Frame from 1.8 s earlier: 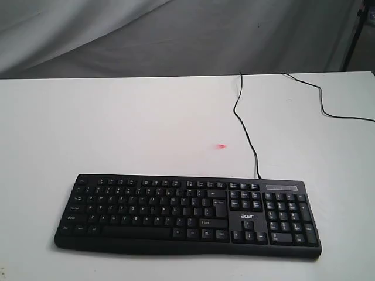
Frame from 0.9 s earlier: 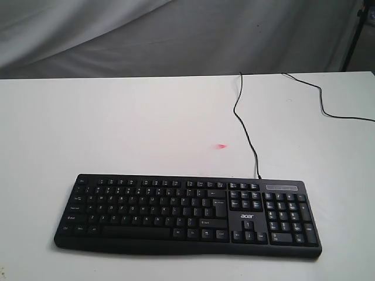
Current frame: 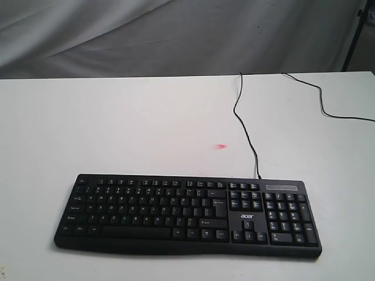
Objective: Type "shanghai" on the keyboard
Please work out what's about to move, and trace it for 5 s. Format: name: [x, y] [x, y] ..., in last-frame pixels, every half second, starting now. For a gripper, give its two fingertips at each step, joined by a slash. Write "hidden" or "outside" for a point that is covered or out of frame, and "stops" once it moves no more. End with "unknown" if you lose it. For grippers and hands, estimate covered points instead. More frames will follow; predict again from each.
robot's right gripper: outside outside outside outside outside outside outside outside outside [169, 12]/[169, 12] [123, 102]/[123, 102]

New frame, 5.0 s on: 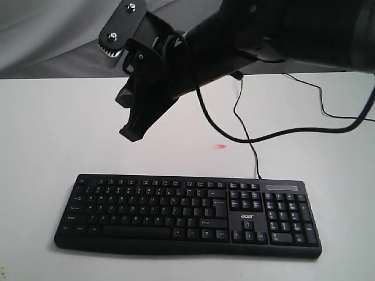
robot's right gripper: [121, 104]/[121, 104] [98, 142]/[98, 142] [89, 184]/[89, 184] [75, 198]/[75, 198] [73, 207]/[73, 207] [79, 210]/[79, 210] [83, 209]/[83, 209] [88, 209]/[88, 209] [91, 209]/[91, 209] [91, 210]/[91, 210] [92, 212]/[92, 212]

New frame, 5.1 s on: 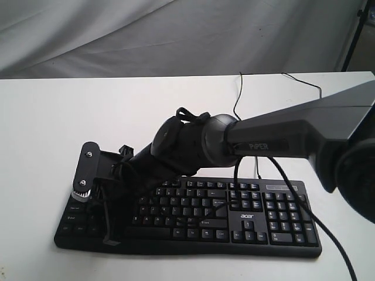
robot's right gripper: [92, 212]/[92, 212] [86, 199]/[86, 199] [93, 198]/[93, 198] [127, 193]/[127, 193] [134, 198]/[134, 198] [136, 204]/[136, 204] [135, 207]/[135, 207] [136, 210]/[136, 210] [137, 212]/[137, 212] [133, 201]/[133, 201] [120, 201]/[120, 201]

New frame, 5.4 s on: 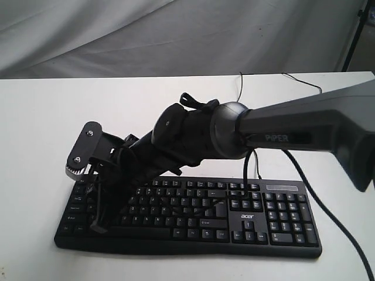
robot's right gripper: [88, 199]/[88, 199] [76, 199]/[76, 199] [78, 203]/[78, 203] [81, 208]/[81, 208] [81, 208]/[81, 208] [81, 208]/[81, 208] [81, 208]/[81, 208] [82, 208]/[82, 208] [80, 202]/[80, 202] [114, 204]/[114, 204] [138, 215]/[138, 215]

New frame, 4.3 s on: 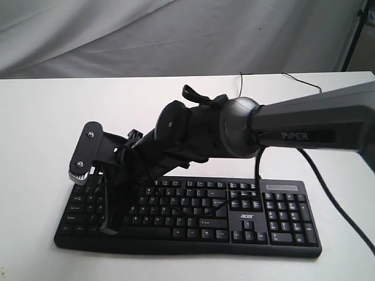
robot's right gripper: [95, 196]/[95, 196] [134, 210]/[134, 210] [138, 216]/[138, 216] [137, 218]/[137, 218] [138, 220]/[138, 220] [139, 217]/[139, 217] [137, 214]/[137, 214] [122, 209]/[122, 209] stops

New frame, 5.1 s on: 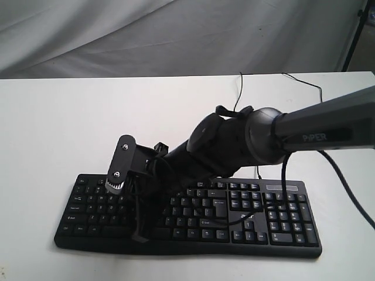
robot's right gripper: [122, 207]/[122, 207] [121, 205]/[121, 205] [135, 206]/[135, 206] [134, 209]/[134, 209] [136, 213]/[136, 213] [133, 204]/[133, 204] [132, 202]/[132, 202] [129, 204]/[129, 204] [120, 203]/[120, 203] [113, 206]/[113, 206] [95, 205]/[95, 205]

